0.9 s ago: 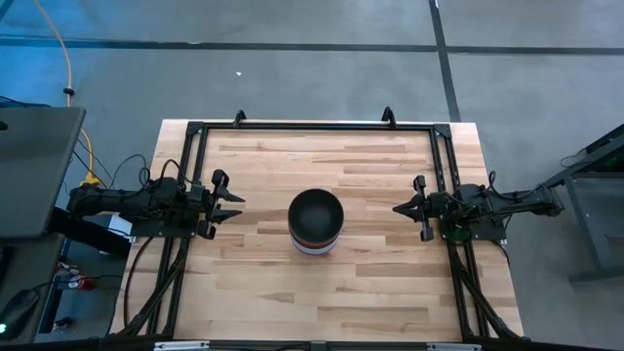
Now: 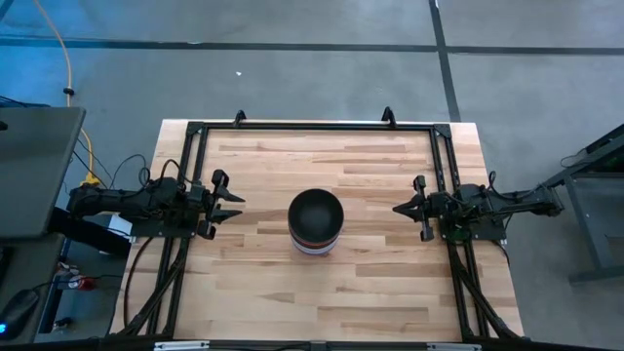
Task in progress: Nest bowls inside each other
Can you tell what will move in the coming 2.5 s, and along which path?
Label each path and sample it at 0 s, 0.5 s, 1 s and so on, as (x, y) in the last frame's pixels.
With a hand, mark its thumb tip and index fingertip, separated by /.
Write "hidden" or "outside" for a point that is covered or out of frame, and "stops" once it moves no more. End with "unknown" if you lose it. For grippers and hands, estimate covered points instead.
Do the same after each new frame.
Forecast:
human hand: outside (0, 330)/(4, 311) (1, 308)/(23, 294) (0, 317)/(3, 300) stops

